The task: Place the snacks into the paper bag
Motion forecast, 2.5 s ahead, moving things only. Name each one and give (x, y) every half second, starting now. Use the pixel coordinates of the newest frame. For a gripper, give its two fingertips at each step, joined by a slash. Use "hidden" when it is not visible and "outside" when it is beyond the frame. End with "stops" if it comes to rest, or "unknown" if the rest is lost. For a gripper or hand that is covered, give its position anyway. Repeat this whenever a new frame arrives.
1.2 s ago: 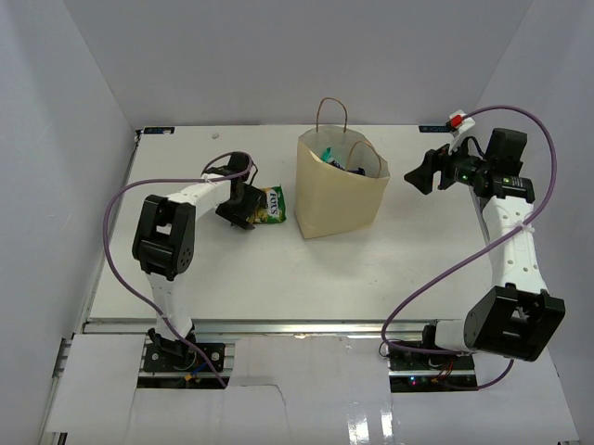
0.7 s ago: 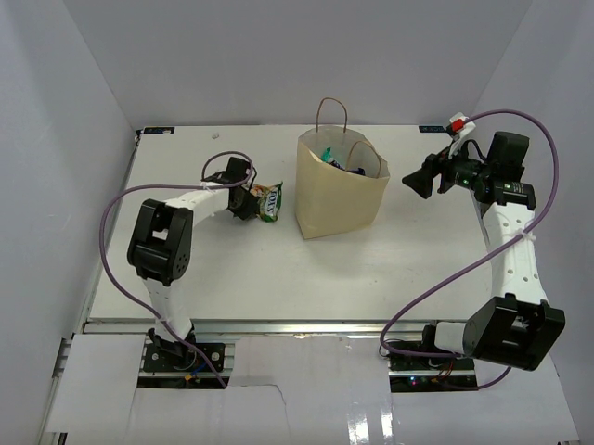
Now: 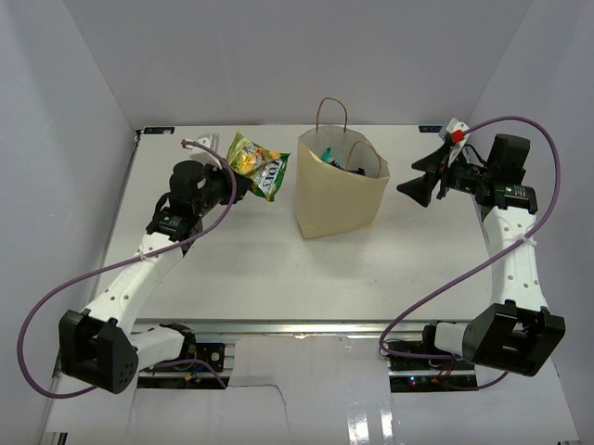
green and yellow candy packet: (257, 166) (301, 114) (334, 129) (332, 147) (327, 146) (327, 146)
robot's left gripper: (249, 180)/(250, 180) (286, 131)/(287, 131) (323, 141)/(323, 141) (320, 140)/(332, 143) (255, 168)/(283, 180) (225, 211)/(253, 217)
robot's right gripper: (398, 185)/(412, 165) (398, 185)/(413, 164) (398, 186)/(414, 164) (398, 187)/(414, 165) (408, 182)/(432, 164) (434, 179)/(468, 174)

